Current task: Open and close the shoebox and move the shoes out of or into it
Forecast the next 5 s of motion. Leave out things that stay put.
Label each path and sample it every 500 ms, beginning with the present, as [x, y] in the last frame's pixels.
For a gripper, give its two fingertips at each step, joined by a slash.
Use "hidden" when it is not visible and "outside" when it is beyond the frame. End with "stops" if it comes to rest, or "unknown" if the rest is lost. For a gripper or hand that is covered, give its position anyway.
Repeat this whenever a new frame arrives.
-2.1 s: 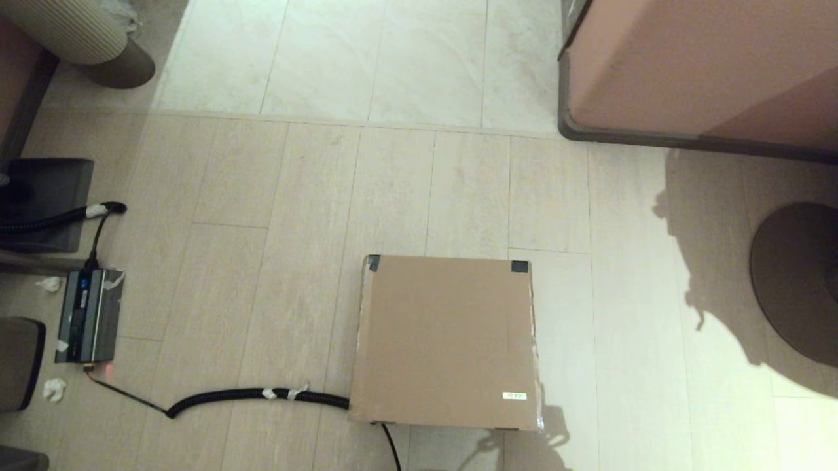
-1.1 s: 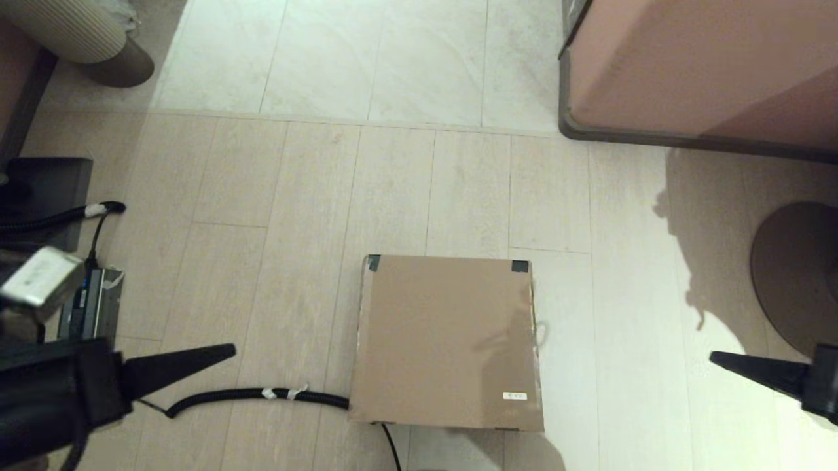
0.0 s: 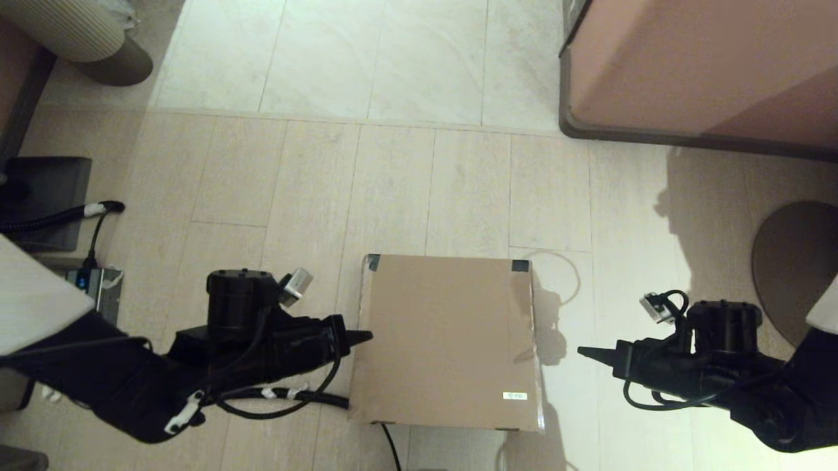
robot's left gripper: [363, 342]/[364, 341] [344, 334]/[346, 334] [347, 341]/[349, 341] [346, 344]/[347, 343] [349, 341]/[350, 341] [356, 345]/[357, 345] [357, 343]/[359, 342] [355, 337]/[357, 336] [353, 329]/[354, 328] [347, 331]/[348, 331] [351, 343]/[353, 343]
robot's right gripper: [580, 350]/[581, 350] [565, 378]/[566, 378] [551, 402]/[552, 403] [545, 406]/[546, 406] [544, 404]/[545, 404] [543, 405]/[544, 405] [539, 401]/[541, 401] [545, 383]/[547, 383] [581, 370]/[582, 370] [564, 388]/[565, 388] [542, 398]/[544, 398]

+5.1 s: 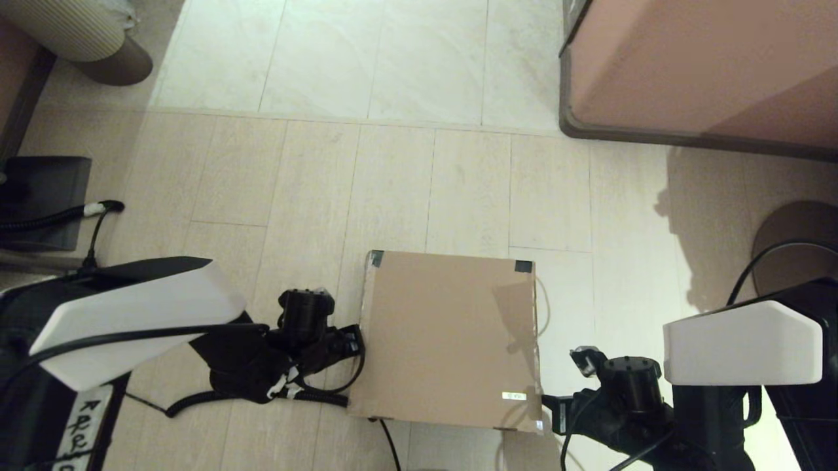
brown cardboard shoebox: [448, 340] [454, 340] [459, 336] [462, 320] [461, 305] [452, 291] stops
robot's left gripper: [352, 345]/[354, 345] [366, 346]/[367, 346] [363, 323]/[365, 322] [359, 293]/[360, 293] [360, 250]/[362, 249] [359, 215]/[361, 214] [334, 240]/[336, 239] [339, 287]/[340, 286] [348, 298]/[350, 297] [359, 301]/[360, 300] [364, 297]/[366, 296]
robot's right gripper: [542, 399]/[543, 398] [540, 394]/[541, 394] [547, 367]/[549, 367] [562, 320]/[563, 320] [565, 283]/[566, 284] [572, 254]/[573, 255] [582, 271]/[583, 272] [577, 301]/[578, 302] [559, 321]/[560, 322] [542, 332]/[543, 332] [529, 327]/[530, 328]

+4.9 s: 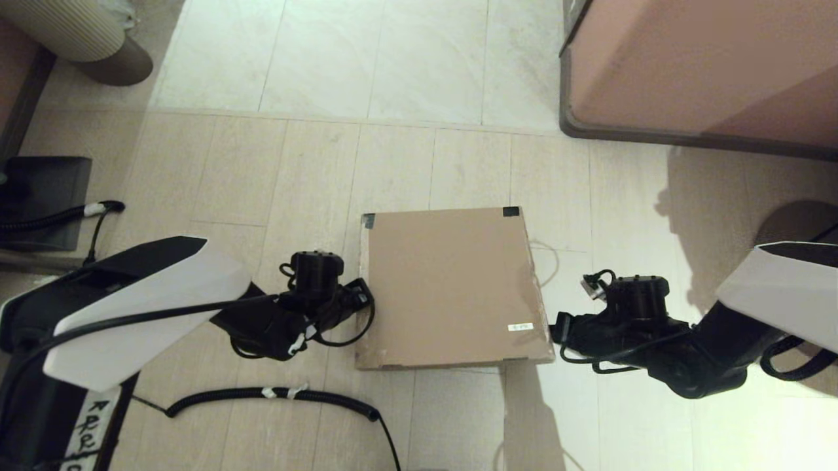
brown cardboard shoebox: [452, 289] [454, 280] [451, 271] [451, 258] [453, 233] [451, 210] [447, 216] [445, 226] stops
robot's left gripper: [364, 299]/[365, 298] [359, 272]/[360, 271] [319, 231]/[321, 230] [278, 250]/[279, 248] [324, 230]/[325, 228] [365, 178]/[366, 176] [368, 146]/[369, 145] [355, 149]/[356, 148] [274, 219]/[276, 218] [345, 269]/[347, 269] [428, 273]/[430, 273]
robot's right gripper: [530, 328]/[531, 329] [532, 304]/[533, 305] [537, 258]/[537, 259] [536, 210]/[536, 211] [525, 195]/[525, 197] [524, 203]/[524, 205] [531, 233]/[532, 234] [511, 258]/[512, 258] [468, 288]/[498, 288] [463, 306]/[507, 304] [541, 280]/[544, 280]

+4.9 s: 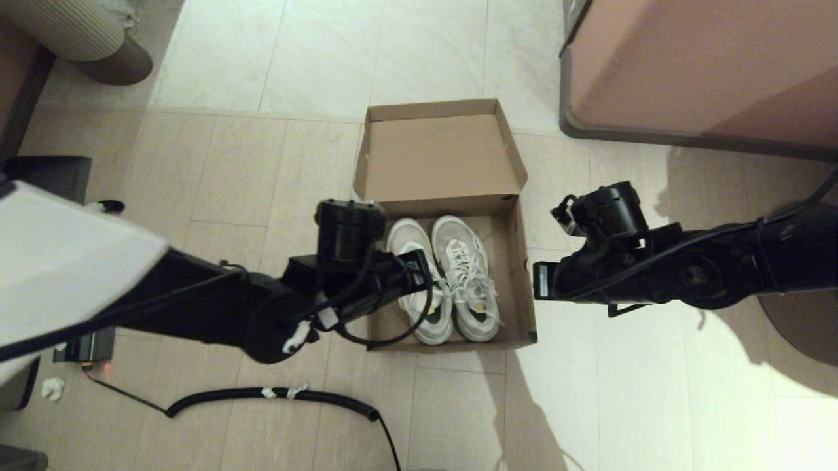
white sneaker: [419, 280] [419, 280] [419, 280] [419, 280] [419, 280] [419, 280] [419, 280] [419, 281] [417, 274] [391, 250] [309, 249]
white sneaker: [466, 277] [466, 277] [466, 277] [466, 277] [466, 277] [466, 277] [466, 277] [468, 279] [472, 272] [457, 246] [374, 241]
robot's left gripper: [418, 270]/[420, 269] [445, 301]/[447, 301] [447, 292]/[448, 292] [450, 290]/[452, 290] [436, 290]/[466, 292] [434, 299]/[477, 302] [438, 312]/[473, 315] [451, 308]/[461, 309] [455, 291]/[467, 292] [425, 258]/[439, 259] [301, 255]/[316, 255]
robot's right gripper: [532, 283]/[537, 283] [559, 282]/[560, 282] [563, 290]/[565, 290] [566, 290]/[568, 290] [565, 283]/[567, 283] [568, 282]/[570, 282] [571, 279]/[572, 280] [577, 280]/[579, 280] [599, 270]/[601, 270] [598, 266]/[600, 266] [602, 263]/[604, 264]

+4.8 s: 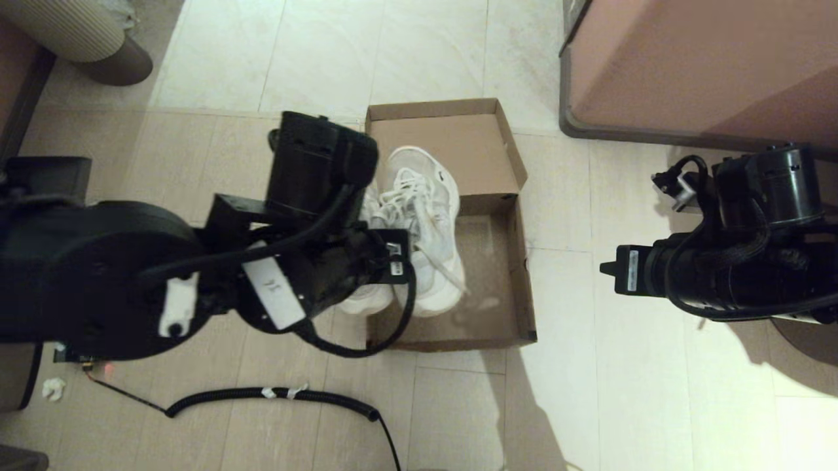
white sneaker: [360, 235] [232, 269] [231, 257] [258, 261] [267, 267] [268, 268] [268, 269] [266, 272] [263, 278] [264, 272] [275, 237]
white sneaker: [426, 230] [298, 257] [287, 244] [307, 256] [317, 263] [318, 264] [318, 264] [317, 265] [314, 272] [317, 269] [339, 235]
robot's left gripper: [368, 244]/[384, 244] [236, 276]/[250, 274] [236, 270]/[248, 268] [260, 275]/[279, 275] [256, 291]/[293, 292] [255, 293]/[300, 293] [264, 295]/[308, 295] [282, 298]/[302, 298] [287, 299]/[295, 299] [267, 292]/[276, 292] [286, 253]/[297, 254]
robot's right gripper: [600, 264]/[602, 264] [602, 268]/[604, 268] [599, 283]/[601, 284] [599, 299]/[601, 299] [603, 303]/[605, 303] [609, 302]/[611, 302] [609, 303]/[611, 303] [607, 307]/[609, 307] [615, 300]/[617, 300] [638, 294]/[640, 294] [642, 286]/[645, 286]

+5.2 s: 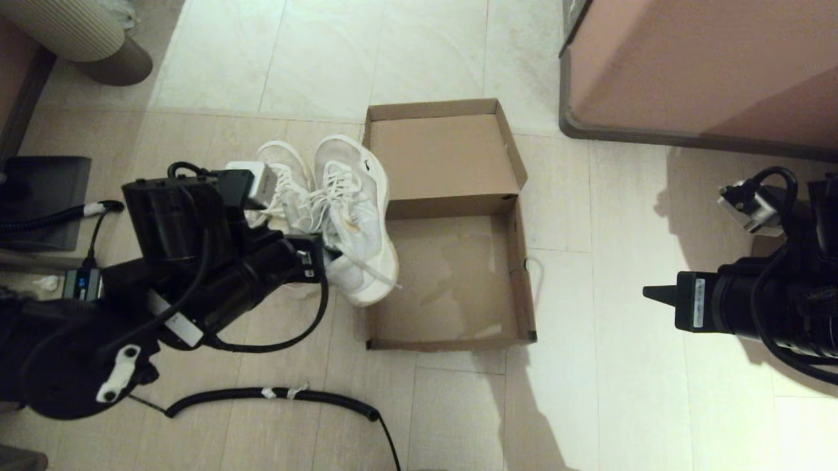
white sneaker: [287, 222] [376, 227] [401, 252] [406, 249] [411, 256] [414, 264] stops
white sneaker: [356, 220] [441, 232] [465, 263] [463, 268] stops
robot's left gripper: [305, 236]/[316, 237] [393, 240]/[404, 243] [430, 274]/[440, 277] [435, 279]/[444, 281] [424, 284]/[456, 292] [401, 283]/[448, 294] [274, 263]/[335, 266] [283, 255]/[322, 256] [345, 243]/[347, 243] [374, 278]/[375, 278] [384, 304]/[386, 304]
robot's right gripper: [642, 287]/[644, 287] [636, 293]/[638, 294] [631, 304]/[633, 305] [626, 321]/[628, 321] [628, 325]/[630, 326] [632, 313]/[634, 313] [611, 307]/[613, 307] [605, 282]/[607, 282] [542, 275]/[543, 275] [497, 301]/[498, 301] [500, 322]/[502, 321]

